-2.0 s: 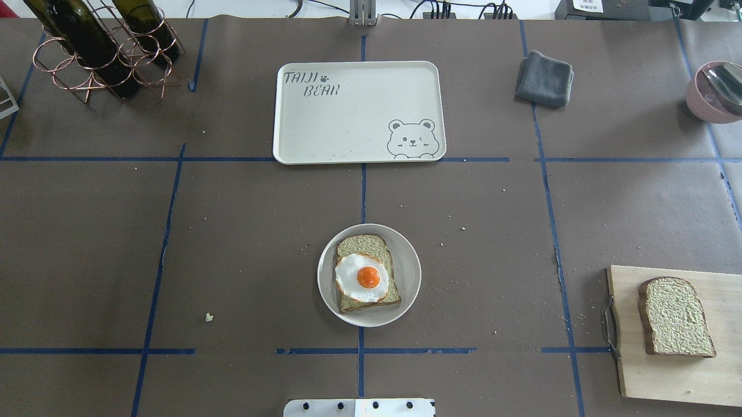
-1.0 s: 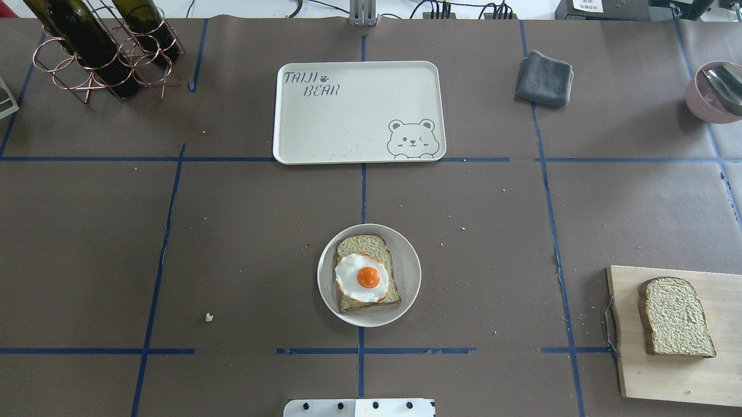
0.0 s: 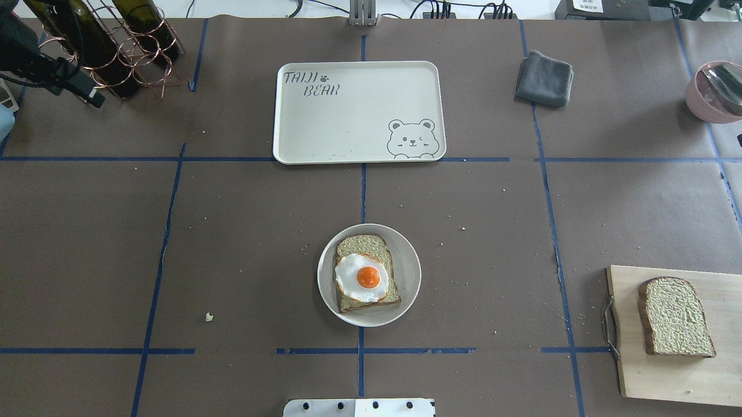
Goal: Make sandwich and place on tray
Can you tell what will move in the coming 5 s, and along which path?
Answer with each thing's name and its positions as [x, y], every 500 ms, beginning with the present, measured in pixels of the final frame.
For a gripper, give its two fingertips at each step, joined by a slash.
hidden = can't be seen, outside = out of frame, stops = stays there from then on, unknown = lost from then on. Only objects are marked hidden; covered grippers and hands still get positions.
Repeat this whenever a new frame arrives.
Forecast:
plain bread slice: [676, 316] [676, 316] [676, 316] [676, 316] [676, 316] [676, 316] [676, 316] [670, 315] [654, 296] [612, 260] [537, 252]
robot's left gripper: [76, 96]/[115, 106] [127, 110]/[168, 112] [146, 121]/[188, 119] stops
robot's right gripper: [739, 149]/outside [723, 205]/outside [707, 276]/outside [684, 309]/[725, 308] [686, 318]/[723, 317] [687, 319]/[711, 318] [688, 320]/[700, 320] [687, 318]/[693, 318] [672, 303]/[678, 302] [624, 258]/[627, 258] [515, 208]/[519, 208]

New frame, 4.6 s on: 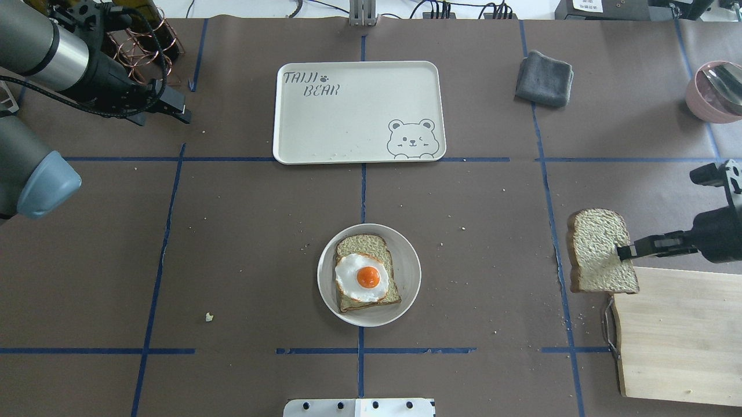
plain bread slice: [601, 251] [520, 253] [440, 254] [369, 255] [365, 260] stops
robot's left gripper: [146, 122]/[188, 120] [146, 123]/[188, 121] [147, 123]/[189, 121] [148, 123]/[190, 121] [148, 123]/[190, 121] [153, 126]/[195, 124] [211, 164]/[254, 158] [268, 229]/[306, 223] [297, 264]/[318, 262] [310, 281]/[328, 279] [316, 284]/[328, 283]
robot's right gripper: [605, 246]/[608, 246] [487, 208]/[490, 208] [402, 239]/[406, 239] [388, 256]/[392, 256] [385, 261]/[389, 261] [379, 242]/[413, 242] [425, 192]/[470, 197] [502, 162]/[547, 159] [563, 142]/[607, 135] [596, 134]/[639, 126] [604, 130]/[647, 123]

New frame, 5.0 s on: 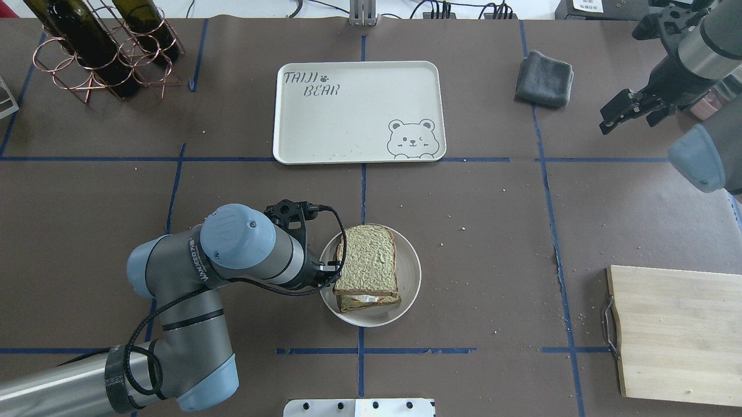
plain bread slice: [366, 261] [366, 241] [366, 221] [366, 164] [360, 124] [357, 104] [357, 90] stops
round white plate: [370, 275] [370, 255] [370, 236] [369, 181] [365, 140] [363, 118] [361, 103] stops
bread slice with egg topping: [366, 273] [366, 255] [366, 236] [366, 182] [362, 141] [360, 120] [359, 105] stops
fried egg: [362, 278] [362, 259] [363, 240] [363, 182] [360, 140] [358, 118] [358, 104] stops
robot's left gripper: [317, 284]/[328, 283] [325, 281]/[327, 281] [323, 253]/[325, 253] [318, 197]/[320, 197] [325, 161]/[327, 160] [332, 143]/[333, 142] [334, 137]/[335, 135] [308, 141]/[324, 121] [241, 147]/[276, 123] [161, 147]/[206, 141] [60, 132]/[106, 141]
robot's right gripper: [604, 130]/[647, 123] [619, 130]/[662, 122] [653, 131]/[695, 120] [717, 145]/outside outside outside outside outside outside outside outside

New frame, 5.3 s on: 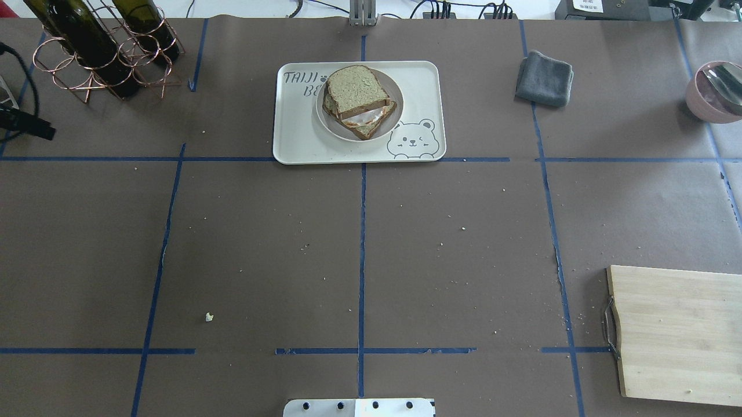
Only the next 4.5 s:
robot's left gripper: outside/[9, 131] outside outside outside outside outside stops

